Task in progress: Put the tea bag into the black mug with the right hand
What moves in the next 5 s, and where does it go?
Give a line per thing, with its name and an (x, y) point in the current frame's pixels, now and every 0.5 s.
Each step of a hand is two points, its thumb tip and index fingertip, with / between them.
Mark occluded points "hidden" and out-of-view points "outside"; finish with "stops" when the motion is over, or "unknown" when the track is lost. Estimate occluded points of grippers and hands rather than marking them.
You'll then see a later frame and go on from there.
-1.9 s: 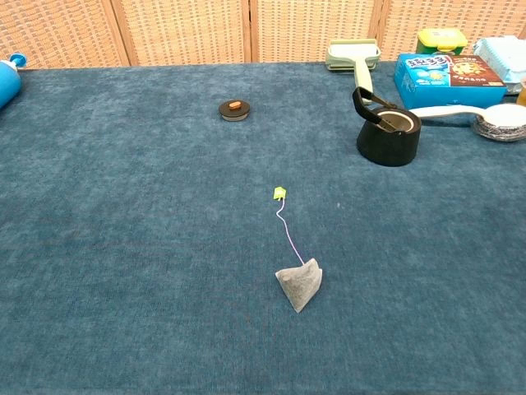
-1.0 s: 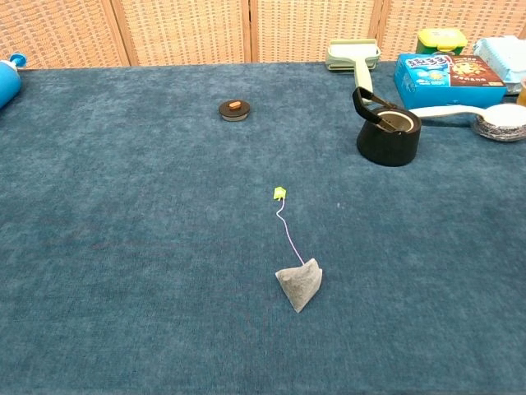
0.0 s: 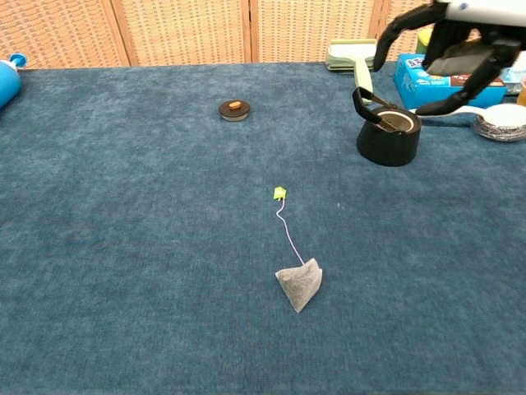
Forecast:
right robot hand: (417, 112)/(376, 69) (338, 124)/(318, 106) (298, 146)/(289, 138) (290, 173)/(279, 163) (287, 189)/(276, 176) (288, 196)/(271, 178) (279, 185)/(268, 175) (273, 181)/(267, 179) (277, 187)/(271, 186) (281, 193)/(275, 191) (281, 197)/(276, 195)

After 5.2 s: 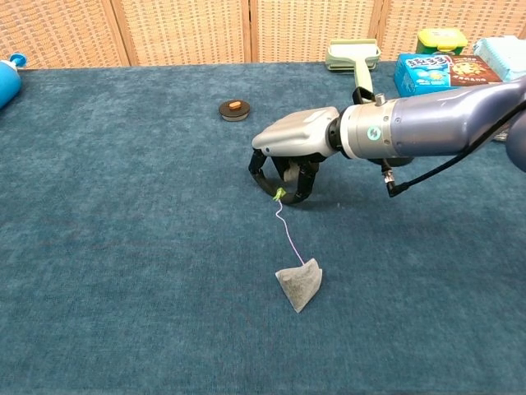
pyramid tea bag: (300, 282) (300, 282) (298, 277) (300, 242) (322, 148) (311, 118) (355, 90) (368, 83) (370, 79) (419, 83) (386, 110)
right robot hand: (280, 198)/(276, 196) (274, 193)/(272, 192) (275, 180)/(272, 182) (295, 136)/(292, 140) (339, 54)/(336, 62) (357, 0)/(352, 0) (378, 0)/(374, 0) (398, 0)/(394, 0) (413, 0)/(408, 0) (420, 0)/(415, 2) (426, 7)/(419, 14)

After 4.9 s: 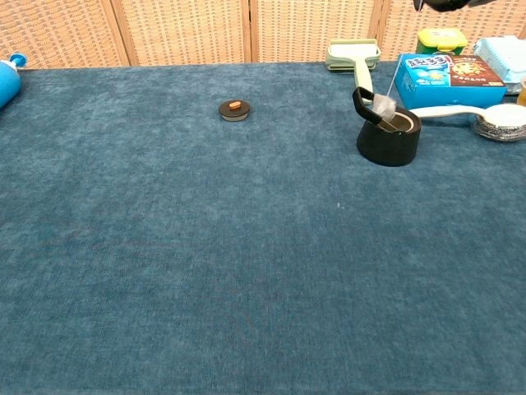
pyramid tea bag: (384, 107) (395, 119) (395, 120) (395, 120) (396, 121) (396, 121) (397, 123) (400, 125) (402, 129) stops
right robot hand: (425, 2)/(418, 8) (433, 30)/(426, 38) (454, 68)/(448, 74) (456, 108)/(444, 109) (464, 96)/(430, 101) (456, 91)/(415, 101) (436, 105)/(398, 115) (441, 112)/(404, 123) (444, 121)/(407, 129) (443, 105)/(405, 114) (473, 65)/(443, 73)

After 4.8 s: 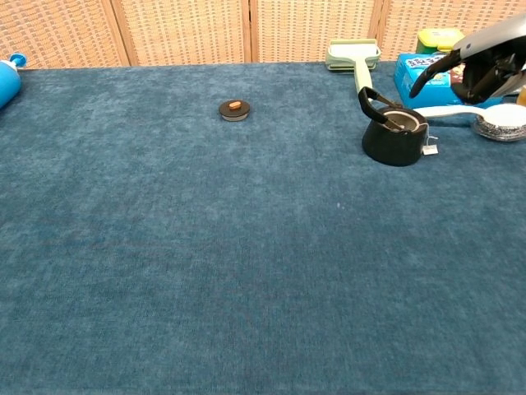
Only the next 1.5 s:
right robot hand: (452, 87)/(412, 96) (505, 31)/(489, 37) outside outside

